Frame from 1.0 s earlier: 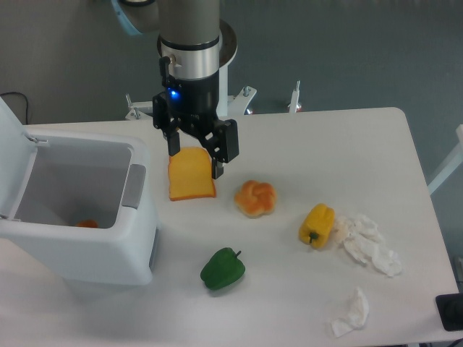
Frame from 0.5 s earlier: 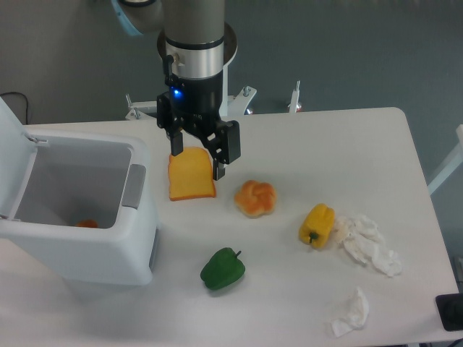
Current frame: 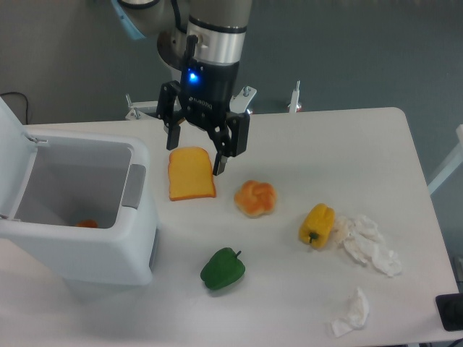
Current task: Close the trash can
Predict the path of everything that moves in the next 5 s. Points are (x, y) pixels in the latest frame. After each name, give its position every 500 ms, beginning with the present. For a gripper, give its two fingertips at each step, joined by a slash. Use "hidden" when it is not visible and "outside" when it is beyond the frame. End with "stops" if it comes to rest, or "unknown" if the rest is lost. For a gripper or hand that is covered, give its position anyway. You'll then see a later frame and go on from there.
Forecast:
white trash can lid: (3, 155) (3, 155) (3, 155) (3, 155) (3, 155) (3, 155) (3, 155) (4, 153) (12, 150) (23, 153) (34, 163)
gripper: (216, 171)/(174, 147) (203, 139)/(152, 120) (141, 107)/(82, 84) (20, 71)/outside outside outside outside outside outside (3, 123)/outside (44, 139)/outside

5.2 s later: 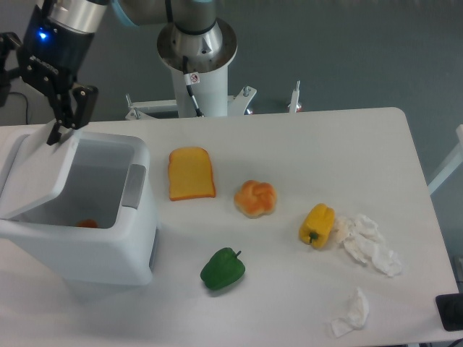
white trash can lid: (38, 166) (48, 171) (55, 175) (60, 178) (64, 181) stops
gripper: (51, 141)/outside (73, 151)/(21, 121) (90, 161)/(38, 133) (103, 168)/(52, 141) (112, 177)/(62, 152) (114, 180)/(64, 155) (116, 183)/(66, 157) (117, 186)/(67, 161) (141, 177)/(88, 154) (243, 156)/(187, 149) (309, 139)/(262, 137)

